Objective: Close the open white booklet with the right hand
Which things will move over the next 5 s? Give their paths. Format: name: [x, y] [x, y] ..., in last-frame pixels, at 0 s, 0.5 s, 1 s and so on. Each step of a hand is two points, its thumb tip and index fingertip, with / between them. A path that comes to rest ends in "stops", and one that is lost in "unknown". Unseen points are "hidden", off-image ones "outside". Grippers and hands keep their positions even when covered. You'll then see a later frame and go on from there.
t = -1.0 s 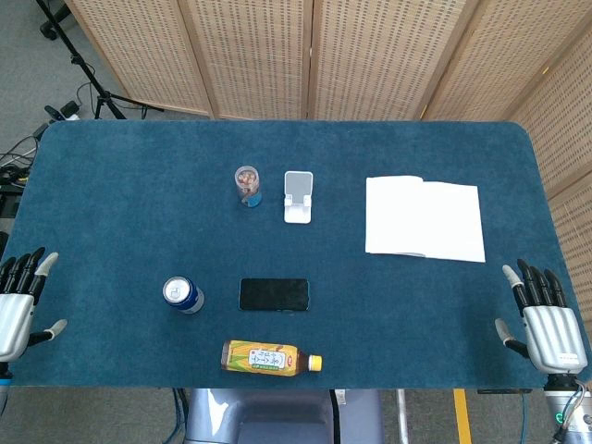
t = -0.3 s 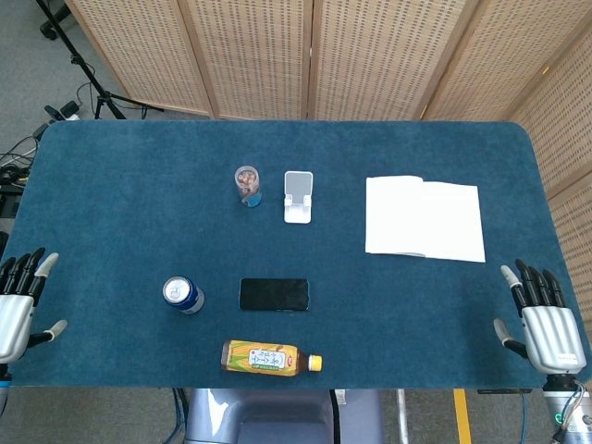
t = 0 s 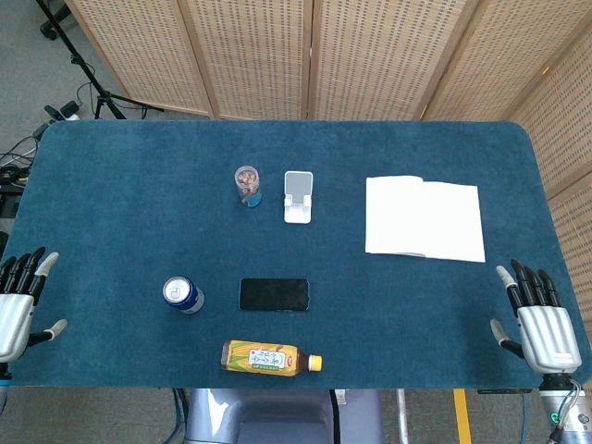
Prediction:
left robot hand: [65, 321]/[56, 253] [64, 320]/[54, 253] [63, 319]/[53, 252] [65, 320]/[55, 252] [68, 320]/[59, 253] [69, 320]/[61, 252] [69, 320]/[61, 252] [71, 320]/[62, 253] [72, 321]/[64, 254] stops
right robot hand: [493, 321]/[499, 267] [481, 315]/[485, 262] [418, 290]/[414, 240] [399, 279]/[397, 229] [391, 271]/[391, 220] [390, 265]/[391, 214] [389, 260]/[391, 210] [389, 258]/[392, 208] [390, 255]/[394, 206] [391, 254]/[397, 206] [393, 253]/[398, 207]

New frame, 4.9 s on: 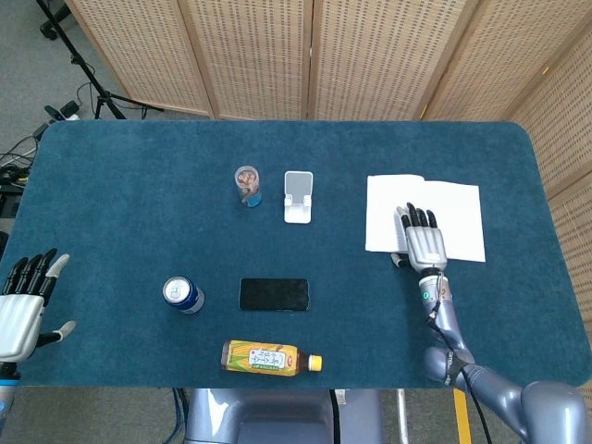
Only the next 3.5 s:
white booklet with yellow stripe: [426, 217] [426, 216] [437, 208] [442, 206] [448, 205] [450, 203] [455, 211] [457, 214]
right robot hand: [392, 253]/[398, 207] [395, 252]/[401, 208] [410, 241]/[412, 205] [418, 238]/[427, 197] [426, 239]/[441, 188] [438, 242]/[457, 181] [469, 234]/[493, 187] [478, 252]/[496, 204]

